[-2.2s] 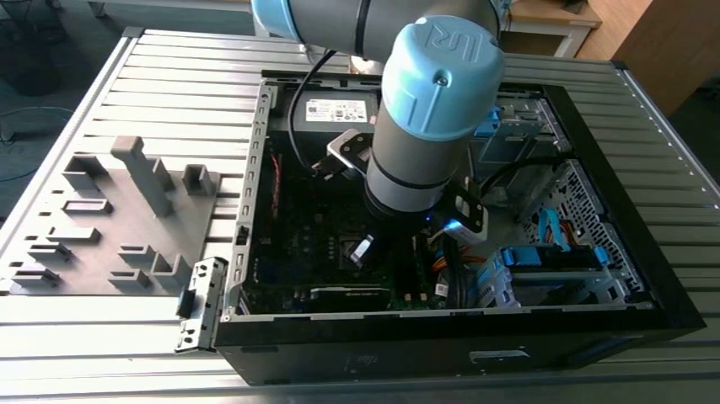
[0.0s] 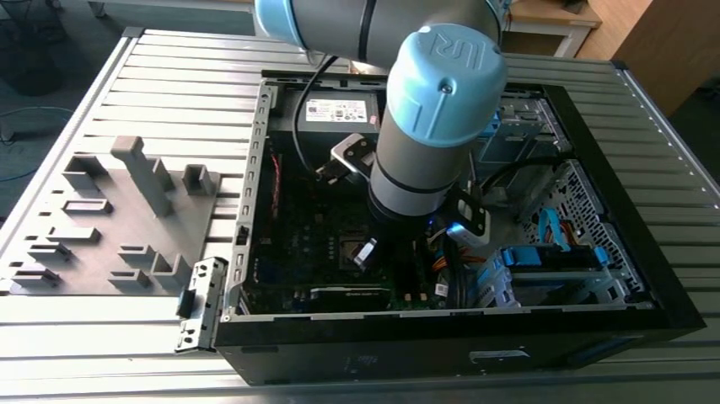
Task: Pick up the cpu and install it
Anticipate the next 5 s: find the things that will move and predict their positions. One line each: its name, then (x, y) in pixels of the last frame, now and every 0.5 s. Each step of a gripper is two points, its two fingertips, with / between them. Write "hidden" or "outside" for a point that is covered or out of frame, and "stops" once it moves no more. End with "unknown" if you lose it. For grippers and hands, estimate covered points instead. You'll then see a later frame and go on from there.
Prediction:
gripper: (384, 262)/(384, 262) (384, 262)/(384, 262) (384, 262)/(384, 263) (383, 262)/(382, 263) (382, 261)/(382, 261) (384, 257)/(383, 257) (385, 250)/(385, 251) (386, 247)/(386, 247) (382, 247)/(382, 247) (368, 247)/(367, 247) (366, 245)/(365, 245)

